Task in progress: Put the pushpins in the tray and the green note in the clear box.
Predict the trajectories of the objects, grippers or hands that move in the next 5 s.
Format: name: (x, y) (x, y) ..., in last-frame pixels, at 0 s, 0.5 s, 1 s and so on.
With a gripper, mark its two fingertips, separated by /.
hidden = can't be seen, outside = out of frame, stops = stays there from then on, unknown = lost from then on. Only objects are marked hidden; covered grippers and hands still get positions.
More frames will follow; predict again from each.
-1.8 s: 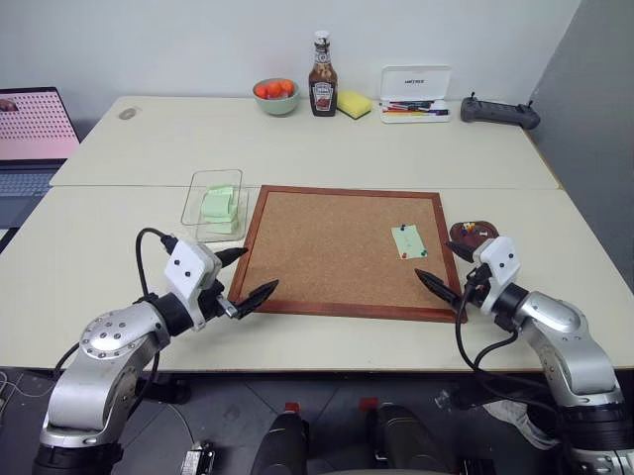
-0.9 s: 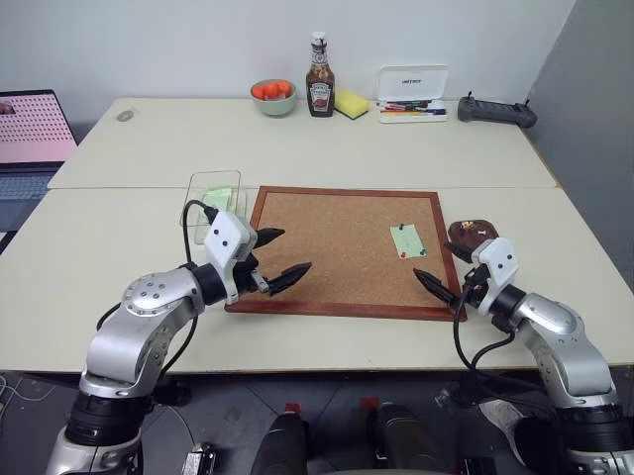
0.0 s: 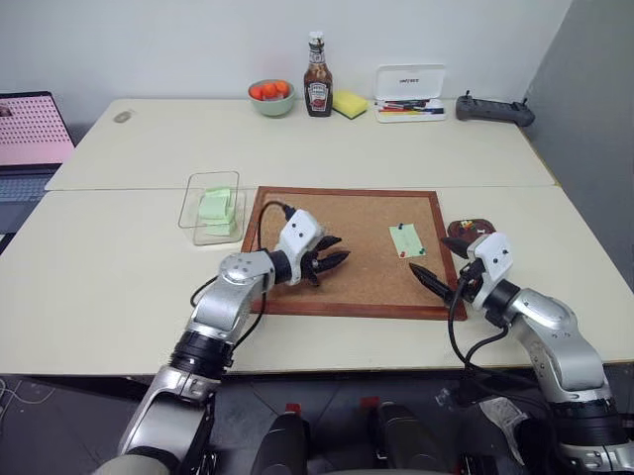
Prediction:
blue pushpin: (402, 228) (402, 228) (402, 228) (402, 228) (401, 223) (397, 212) (435, 220) (462, 230) (463, 231) (463, 231) hidden
left gripper: (343, 238)/(351, 251) (345, 251)/(348, 254) (346, 252)/(349, 255) stops
right gripper: (408, 262)/(440, 238) (389, 238)/(420, 218) (388, 234)/(413, 218) (395, 229)/(407, 222) (397, 222)/(400, 219) (393, 211)/(396, 209) (432, 221)/(435, 219) (462, 236)/(466, 231) (461, 236)/(477, 223) (443, 241)/(469, 221) (419, 254)/(438, 239)

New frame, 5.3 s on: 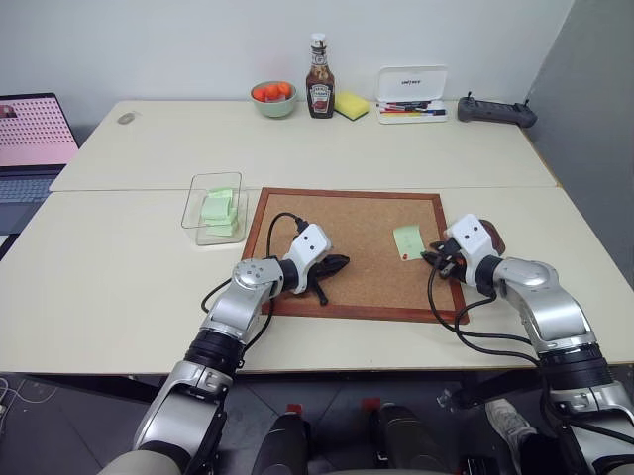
green paper note: (408, 241) (409, 242) (409, 242) (409, 242) (409, 242) (409, 242) (409, 242) (409, 242) (409, 242) (407, 227) (404, 215)
green pushpin: (423, 253) (424, 247) (426, 238) (468, 233) (474, 234) (474, 234) (474, 234) (474, 234) (474, 234) hidden hidden
red pushpin: (404, 256) (404, 256) (404, 256) (404, 256) (404, 256) (404, 256) (404, 256) (404, 256) (404, 256) (403, 243) (400, 232)
right gripper: (420, 254)/(429, 244) (421, 247)/(426, 242) (422, 238)/(425, 236) (466, 235)/(470, 231) (473, 239)/(484, 231) (468, 235)/(495, 218) (448, 239)/(472, 222) (421, 250)/(437, 237) (400, 257)/(406, 251) (399, 244)/(403, 239) (397, 233)/(400, 230)

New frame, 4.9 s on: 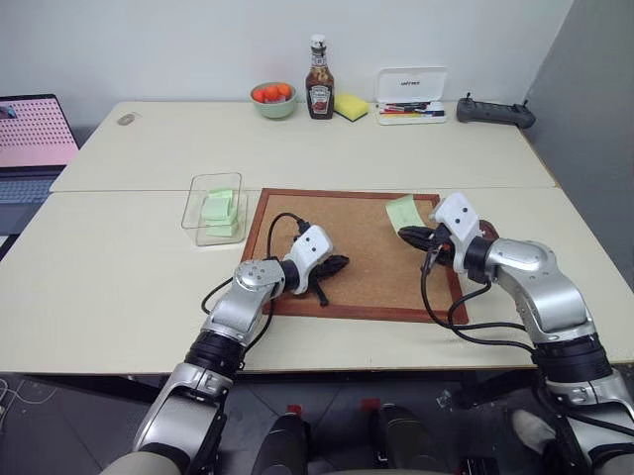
green paper note: (405, 215) (397, 217) (388, 216) (381, 216) (378, 217) (376, 217) (371, 214) (370, 213) (370, 215) (367, 214) (363, 213)
red pushpin: (401, 232) (394, 235) (385, 235) (380, 234) (379, 233) (378, 231) (383, 220) (399, 207) (419, 210) (440, 221) (461, 233)
left gripper: (347, 256)/(350, 259) (341, 230)/(352, 237) (360, 215)/(379, 218) (378, 210)/(392, 209) (379, 210)/(388, 210) (380, 210)/(385, 210) (376, 207)/(379, 208) (371, 205)/(374, 206) (366, 204)/(369, 205) (363, 203)/(366, 204) (359, 201)/(362, 202)
right gripper: (398, 233)/(401, 230) (391, 236)/(394, 233) (382, 236)/(385, 233) (377, 235)/(380, 232) (376, 234)/(379, 231) (375, 232)/(378, 229) (380, 221)/(383, 218) (396, 208)/(399, 205) (417, 210)/(420, 206) (437, 223)/(443, 217) (458, 235)/(466, 227)

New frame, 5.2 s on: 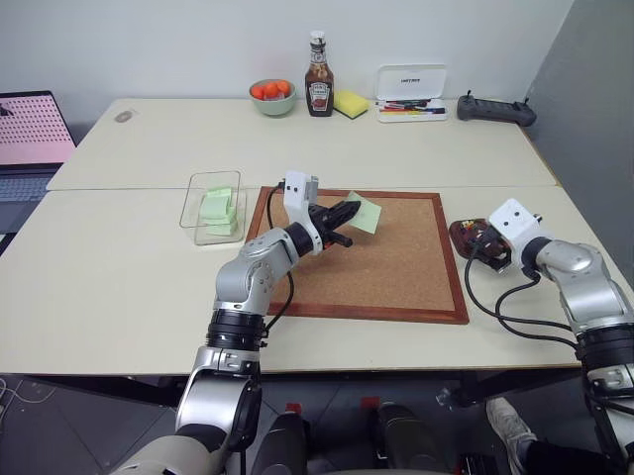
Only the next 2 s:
green paper note: (362, 213) (350, 201) (335, 186) (228, 181) (213, 197)
left gripper: (358, 201)/(361, 202) (346, 189)/(349, 190) (331, 174)/(334, 175) (222, 169)/(225, 171) (194, 175)/(205, 179)
right gripper: (467, 240)/(475, 232) (449, 234)/(471, 212) (434, 227)/(461, 195) (363, 227)/(382, 190) (341, 231)/(360, 192)

